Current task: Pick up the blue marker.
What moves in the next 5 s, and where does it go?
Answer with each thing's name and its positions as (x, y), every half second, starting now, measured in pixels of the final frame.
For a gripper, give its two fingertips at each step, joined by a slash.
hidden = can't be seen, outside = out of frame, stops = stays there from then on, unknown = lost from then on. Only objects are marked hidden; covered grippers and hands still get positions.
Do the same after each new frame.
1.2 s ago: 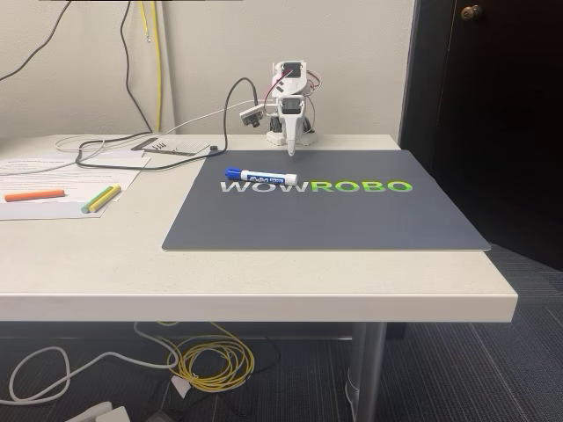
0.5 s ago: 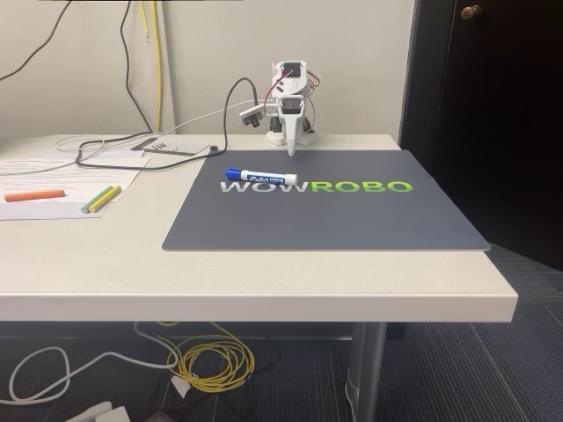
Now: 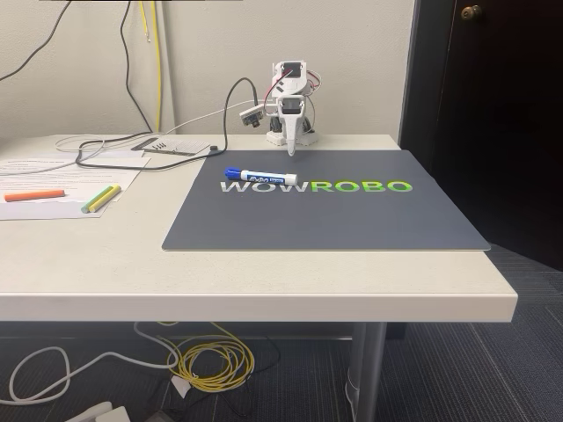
gripper: (292, 155)/(292, 155) (292, 155)/(292, 155) (292, 155)/(292, 155) (292, 155)/(292, 154) (291, 138)/(290, 136) (284, 142)/(282, 141) (267, 154)/(263, 153) (262, 157)/(255, 158) (264, 165)/(257, 168) (266, 168)/(259, 174) (272, 172)/(261, 182)

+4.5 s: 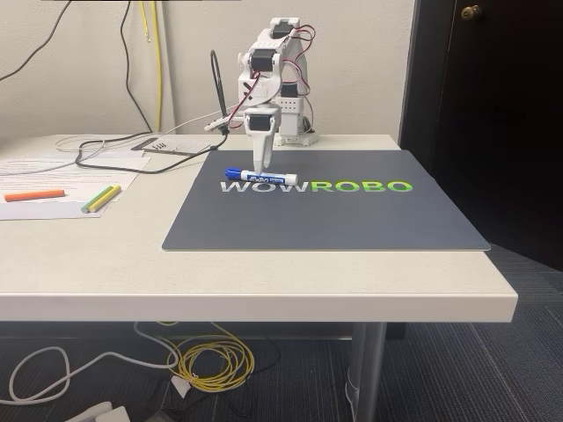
blue-capped Expo marker: (261, 177) (262, 176) (262, 175) (264, 173) (266, 164) (268, 153) (274, 124) (283, 82) (286, 50) stops
gripper: (266, 168)/(259, 174) (272, 172)/(261, 182) (273, 175)/(267, 182) (274, 175)/(271, 179) (274, 175)/(272, 177) (276, 167)/(274, 169) (285, 129)/(284, 128) (296, 87)/(295, 84) (298, 55)/(298, 50) (298, 54)/(298, 49) (300, 58)/(300, 53)

